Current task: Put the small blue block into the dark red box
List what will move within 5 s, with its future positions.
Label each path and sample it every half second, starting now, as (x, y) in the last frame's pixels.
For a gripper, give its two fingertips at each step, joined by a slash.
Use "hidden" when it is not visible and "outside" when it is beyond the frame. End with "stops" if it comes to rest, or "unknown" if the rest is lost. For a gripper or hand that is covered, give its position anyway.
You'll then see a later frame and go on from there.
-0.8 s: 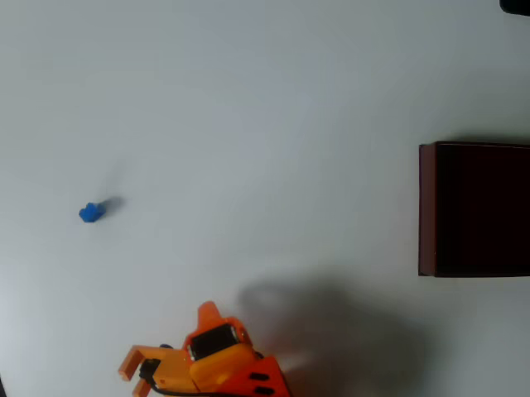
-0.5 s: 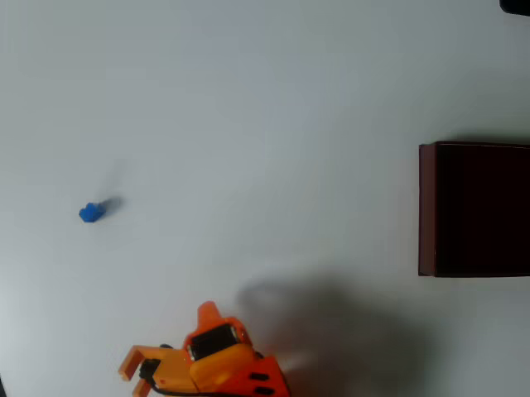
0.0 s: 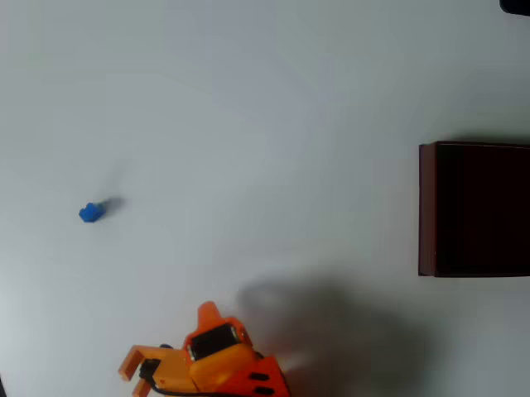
gripper: (210, 315)/(210, 315) (211, 313)/(211, 313) (193, 305)/(193, 305) (128, 277)/(128, 277) (134, 263)/(140, 259) (105, 274)/(147, 289) (75, 232)/(115, 265) (55, 221)/(88, 257) (62, 205)/(93, 241) (64, 196)/(95, 231) (81, 201)/(111, 234)

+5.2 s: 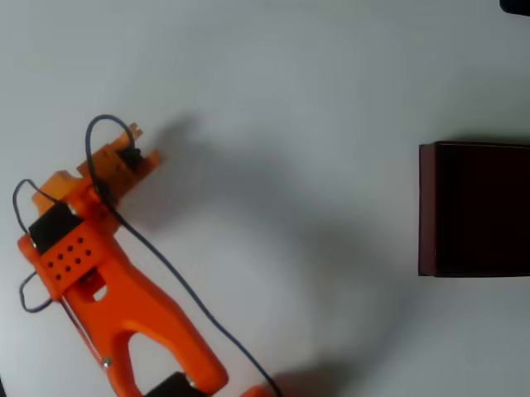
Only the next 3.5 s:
gripper: (86, 201)/(93, 209) (125, 213)/(130, 216) (311, 193)/(318, 191) (477, 223)/(483, 221) (462, 235)/(479, 225) (321, 257)/(321, 257) (205, 293)/(205, 293) (202, 316)/(202, 316)

